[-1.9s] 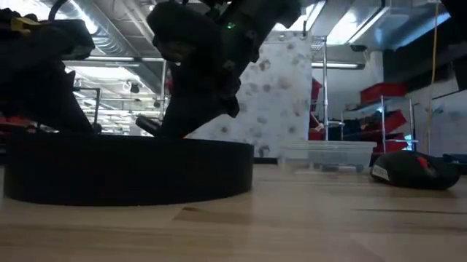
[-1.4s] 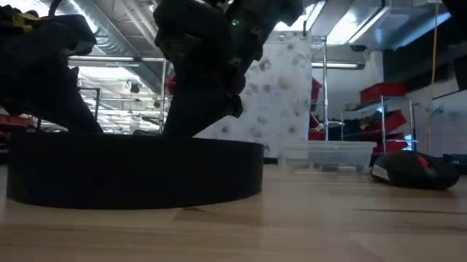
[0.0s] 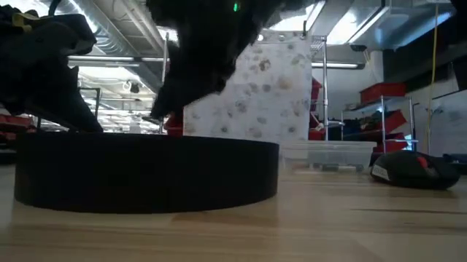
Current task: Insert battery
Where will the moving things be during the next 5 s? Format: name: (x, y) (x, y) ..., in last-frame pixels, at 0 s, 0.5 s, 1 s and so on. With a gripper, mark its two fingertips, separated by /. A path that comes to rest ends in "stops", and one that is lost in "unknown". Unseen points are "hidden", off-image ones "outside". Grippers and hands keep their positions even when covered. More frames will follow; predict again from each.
black-rimmed wall clock: (151, 170) (151, 170) (151, 169) (151, 169) (152, 169) (158, 169) stops
right gripper: (151, 116)/(156, 119) (163, 129)/(169, 132) (156, 136)/(162, 139) (150, 141)/(156, 144) (147, 141)/(152, 144) (150, 141)/(156, 144) (162, 136)/(168, 139) (164, 130)/(170, 132) (164, 130)/(170, 133) (163, 132)/(169, 135) (163, 134)/(169, 137)

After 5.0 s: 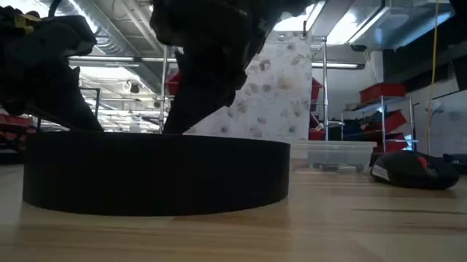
black-rimmed wall clock: (161, 170) (160, 170) (167, 170) (171, 170) (173, 169) (173, 169) (178, 169) (179, 169) (187, 168) stops
right gripper: (163, 134)/(169, 137) (155, 138)/(161, 141) (167, 135)/(173, 138) (167, 139)/(172, 142) (167, 135)/(173, 138) (169, 137)/(175, 140) (172, 139)/(177, 142) (171, 137)/(177, 140) (179, 136)/(185, 138) (188, 132)/(194, 135) (188, 134)/(194, 137)

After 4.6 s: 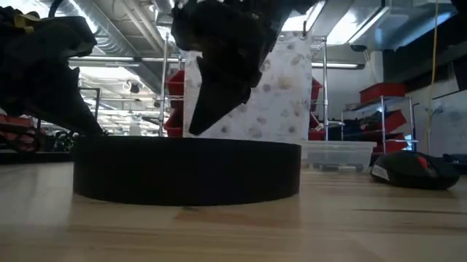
right gripper: (190, 132)/(196, 135) (188, 135)/(193, 138) (185, 138)/(191, 141) (188, 138)/(194, 141) (191, 138)/(197, 140) (193, 138)/(198, 141) (188, 141)/(193, 144) (195, 140)/(201, 143) (196, 141)/(202, 143) (195, 141)/(201, 143) (192, 142)/(198, 144)

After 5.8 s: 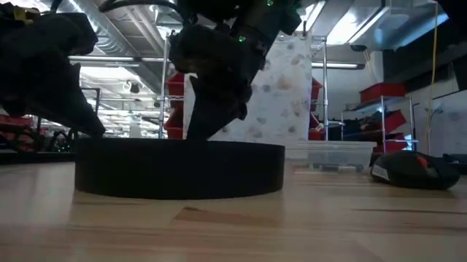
black-rimmed wall clock: (182, 167) (213, 169) (220, 170) (217, 170) (215, 170) (214, 170) stops
right gripper: (186, 143)/(192, 145) (212, 140)/(217, 142) (234, 140)/(240, 141) (232, 143)/(238, 145) (233, 144)/(239, 146) (235, 144)/(241, 146) (236, 144)/(241, 146) (235, 144)/(241, 146) (235, 144)/(241, 146) (242, 122)/(258, 121) (281, 15)/(350, 0)

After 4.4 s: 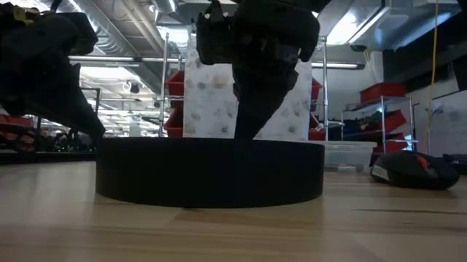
black-rimmed wall clock: (211, 170) (211, 170) (210, 170) (229, 128) (279, 24) (310, 25) (325, 71) (321, 77) (311, 79) (301, 70) (307, 54)
left gripper: (101, 135)/(104, 132) (101, 135)/(104, 132) (104, 125)/(108, 122) (109, 111)/(113, 108) outside (104, 89)/(135, 77) (131, 133)/(164, 110) (177, 147)/(198, 122) (177, 85)/(196, 78) (209, 64)/(198, 60) (204, 44)/(192, 41)
right gripper: (234, 143)/(240, 146) (273, 36)/(332, 24) (274, 127)/(325, 129) (258, 183)/(276, 198) outside outside outside outside outside outside outside

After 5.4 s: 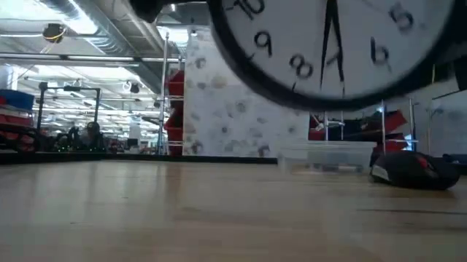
black-rimmed wall clock: (331, 4) (267, 77) (225, 112) (198, 122) (171, 132) (161, 160) stops
left gripper: (213, 0)/(204, 0) (206, 47)/(185, 51) (193, 73)/(168, 79) (174, 84)/(154, 91) (156, 95)/(139, 103) (123, 95)/(135, 85) (88, 22)/(83, 1) (126, 40)/(132, 55) (127, 52)/(132, 65) (128, 65)/(132, 76) (129, 77)/(132, 87)
right gripper: outside outside outside outside outside outside (414, 17)/(421, 9) (407, 24)/(414, 19) (391, 41)/(396, 36) (375, 57)/(379, 53) (359, 74)/(361, 71)

